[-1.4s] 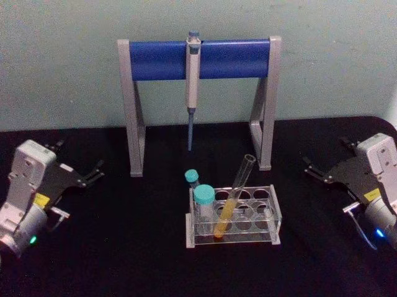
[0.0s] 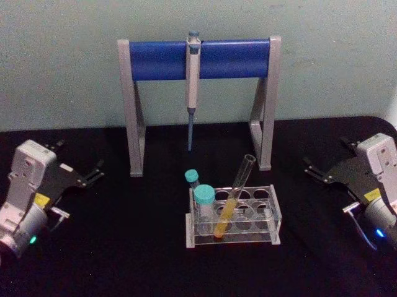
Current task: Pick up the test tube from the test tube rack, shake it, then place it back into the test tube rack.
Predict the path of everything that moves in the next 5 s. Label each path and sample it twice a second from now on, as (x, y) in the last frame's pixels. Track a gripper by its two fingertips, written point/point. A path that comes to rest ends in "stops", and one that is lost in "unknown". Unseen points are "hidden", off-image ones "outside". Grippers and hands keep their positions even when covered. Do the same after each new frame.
robot's right gripper: (308, 159)/(343, 139) (308, 159)/(343, 139) (304, 168)/(340, 149) (280, 191)/(314, 171) (243, 201)/(273, 180) (227, 192)/(256, 173) (224, 189)/(252, 171) (223, 188)/(251, 171) (226, 186)/(248, 172) (234, 182)/(242, 176) (235, 181)/(242, 177)

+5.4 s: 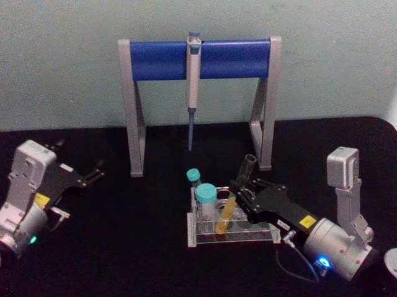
glass test tube with yellow liquid: (236, 194) (231, 194) (230, 192) (232, 175) (239, 153) (245, 132) (247, 132) (242, 134) (240, 135) (257, 133) (250, 145)
robot's right gripper: (234, 181)/(241, 177) (227, 183)/(234, 177) (225, 181)/(232, 174) (227, 163)/(234, 156) (236, 136)/(243, 129) (240, 122)/(248, 115) (256, 129)/(264, 123) (232, 141)/(239, 134) (240, 122)/(247, 116) (254, 120)/(261, 114) (255, 141)/(262, 134)

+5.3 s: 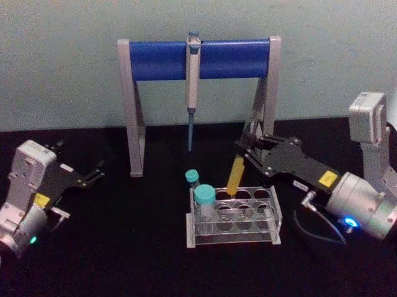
glass test tube with yellow liquid: (244, 153) (244, 135) (257, 132) (257, 146) (235, 141) (246, 131) (252, 129) (252, 131) (242, 148) (235, 164) (233, 170)
robot's right gripper: (239, 140)/(246, 134) (241, 119)/(249, 114) (257, 119)/(264, 113) (253, 140)/(260, 133) (229, 129)/(236, 122) (245, 118)/(252, 112) (249, 118)/(256, 112) (248, 118)/(255, 112) (238, 136)/(244, 130) (230, 155)/(237, 148) (230, 161)/(236, 154)

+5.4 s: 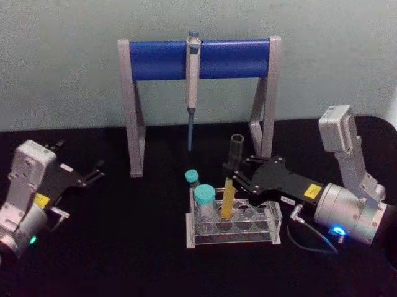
glass test tube with yellow liquid: (232, 176) (229, 183) (227, 190) (227, 193) (226, 196) (225, 195) (221, 194) stops
robot's right gripper: (227, 165)/(233, 158) (224, 172)/(230, 165) (222, 178)/(228, 171) (221, 183)/(227, 177) (220, 184)/(226, 178) (219, 185)/(227, 176) (212, 191)/(232, 170) (211, 193)/(235, 167) (223, 149)/(251, 122) (283, 124)/(323, 108) (289, 166)/(327, 155)

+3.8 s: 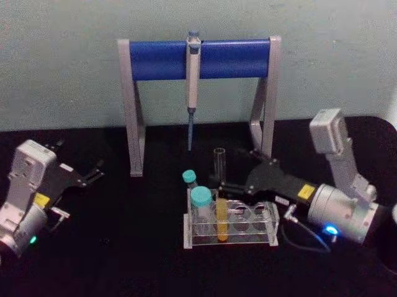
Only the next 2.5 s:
robot's right gripper: (212, 176)/(238, 149) (257, 121)/(294, 97) (293, 150)/(332, 138) (286, 181)/(322, 170) (285, 186)/(320, 176) (285, 185)/(320, 175)

